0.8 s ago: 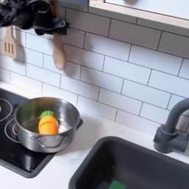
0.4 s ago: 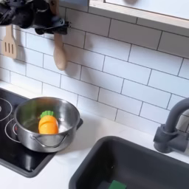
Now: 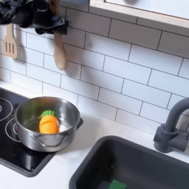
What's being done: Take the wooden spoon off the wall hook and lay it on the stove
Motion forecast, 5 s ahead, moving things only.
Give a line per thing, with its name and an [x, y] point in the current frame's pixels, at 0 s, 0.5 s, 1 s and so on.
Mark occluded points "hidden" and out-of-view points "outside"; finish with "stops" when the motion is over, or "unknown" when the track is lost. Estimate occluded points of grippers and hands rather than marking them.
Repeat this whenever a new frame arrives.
wooden spoon: [58, 36] [49, 37] [40, 37] [28, 36] [16, 34] [3, 31] hidden hidden hidden hidden hidden
gripper: [56, 26] [56, 27] [39, 24] [32, 24] [19, 31] outside outside outside outside outside outside

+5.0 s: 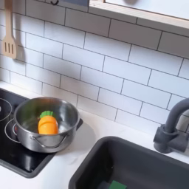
wooden spoon: hidden hidden hidden hidden hidden hidden [5, 110] [7, 112] [9, 114] stops
orange toy carrot: [48, 125] [48, 125] [48, 125] [48, 125] [48, 125] [48, 124] [48, 124] [52, 125] [56, 126] [52, 127] [52, 127]
gripper: outside outside outside outside outside [5, 101] [13, 97] [11, 100] [9, 87] [7, 68] outside

